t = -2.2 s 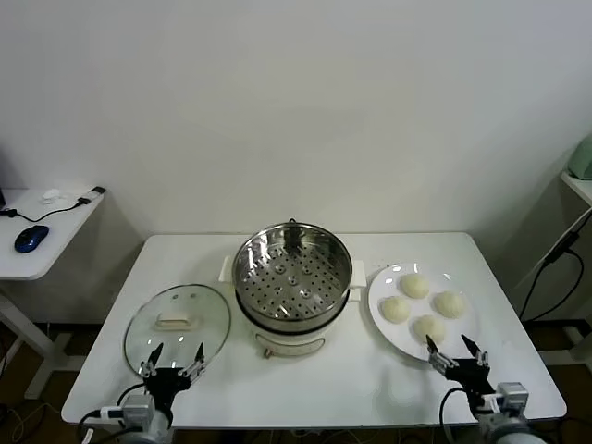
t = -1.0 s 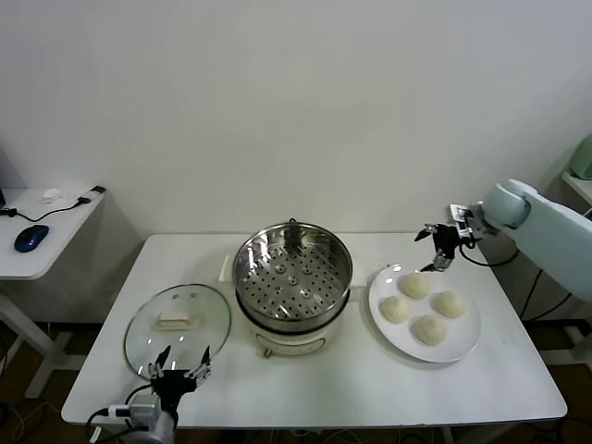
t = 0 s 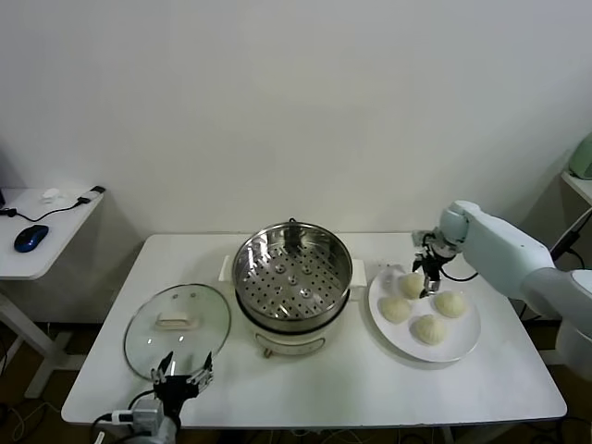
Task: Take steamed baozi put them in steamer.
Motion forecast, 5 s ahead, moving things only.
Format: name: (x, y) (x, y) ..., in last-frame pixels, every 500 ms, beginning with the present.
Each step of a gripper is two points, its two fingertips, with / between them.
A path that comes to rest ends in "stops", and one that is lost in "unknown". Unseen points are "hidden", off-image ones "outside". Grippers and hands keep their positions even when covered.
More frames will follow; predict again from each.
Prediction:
white baozi: (413, 286) (413, 278) (364, 257) (302, 243) (296, 253) stops
white baozi: (395, 309) (395, 309) (395, 309) (395, 309) (395, 309) (395, 309) (395, 309) (395, 309) (395, 309) (394, 306) (382, 248)
robot's right gripper: (417, 273)/(423, 299) (415, 261)/(421, 282) (330, 207)/(348, 228) (292, 242)/(319, 252) (286, 250)/(313, 256) (283, 242)/(315, 251) (362, 219)/(386, 245) (403, 278)/(415, 309) (400, 291)/(405, 321) (398, 295)/(401, 317) (389, 230)/(393, 253)

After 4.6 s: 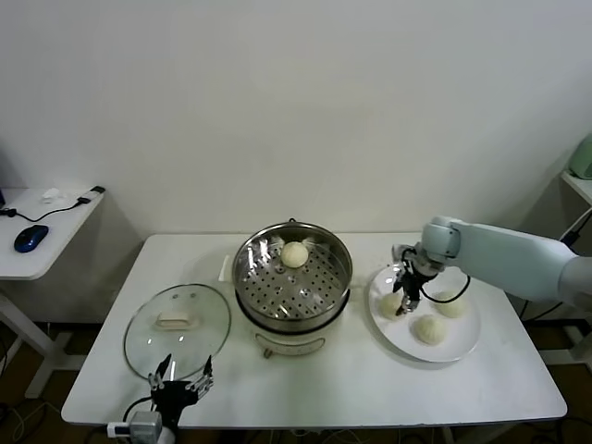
white baozi: (394, 305) (379, 233) (286, 252) (265, 278) stops
white baozi: (429, 329) (429, 329) (429, 329) (429, 329) (429, 329) (429, 329) (429, 329) (429, 327) (385, 289) (326, 245) (313, 266)
robot's right gripper: (398, 290)/(402, 312) (373, 217)/(377, 241) (288, 242)/(290, 268) (269, 264)/(269, 290) (303, 240)/(309, 271) (419, 260)/(430, 292) (439, 307)/(450, 339) (433, 319)/(440, 344) (412, 255)/(420, 277) (307, 254)/(331, 269) (286, 298)/(313, 303)

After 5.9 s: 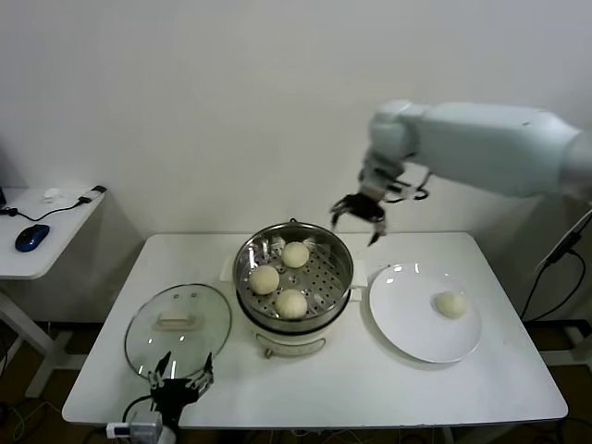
white baozi: (450, 303) (450, 303) (450, 303) (449, 300) (447, 295) (419, 273) (349, 225) (327, 264) (322, 271) (317, 278) (317, 278)
robot's left gripper: (168, 352)/(208, 352) (168, 351)/(207, 351) (169, 356)/(209, 355) (169, 356)/(209, 356) (173, 356)/(213, 356) (175, 350)/(215, 350) (175, 342)/(215, 343) (172, 342)/(212, 343) (173, 343)/(212, 343) (168, 336)/(209, 337) (164, 321)/(204, 323)
robot's right gripper: (346, 229)/(380, 247) (458, 259)/(477, 289) (459, 288)/(470, 317) (450, 288)/(458, 316) (451, 294)/(458, 315) (436, 260)/(443, 279) (354, 213)/(360, 235) (332, 251)/(336, 272) (323, 265)/(326, 286) (323, 220)/(325, 252) (389, 160)/(367, 185)

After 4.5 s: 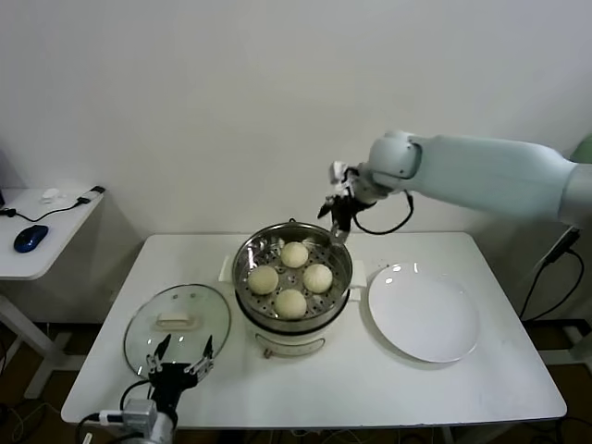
glass lid with white handle: (177, 332) (177, 332) (177, 332) (177, 332) (177, 332) (177, 332) (175, 332) (162, 319) (160, 288) (208, 267) (275, 265)
robot's left gripper: (168, 336)/(209, 337) (164, 321)/(204, 323) (151, 310)/(193, 315) (132, 306)/(163, 322) (155, 314)/(167, 332) (162, 302)/(169, 319) (163, 307)/(165, 315) (155, 304)/(156, 305) (124, 260)/(126, 262) (187, 235)/(188, 237) (265, 233)/(266, 235)
robot's right gripper: (323, 220)/(325, 252) (389, 160)/(367, 185) (445, 217)/(414, 229) (462, 304)/(429, 308) (464, 324)/(430, 326) (465, 334)/(430, 335) (463, 334)/(428, 335) (463, 331)/(427, 331) (465, 329)/(429, 330) (462, 327)/(425, 329) (469, 332)/(432, 334)

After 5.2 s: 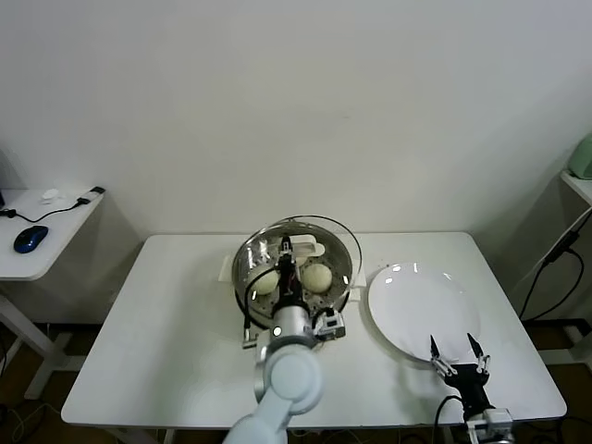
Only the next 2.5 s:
robot's left gripper: (280, 233)/(280, 236) (283, 238)/(284, 241) (280, 242)/(281, 244) (281, 241)/(282, 246) (279, 234)/(284, 255) (209, 232)/(238, 255)

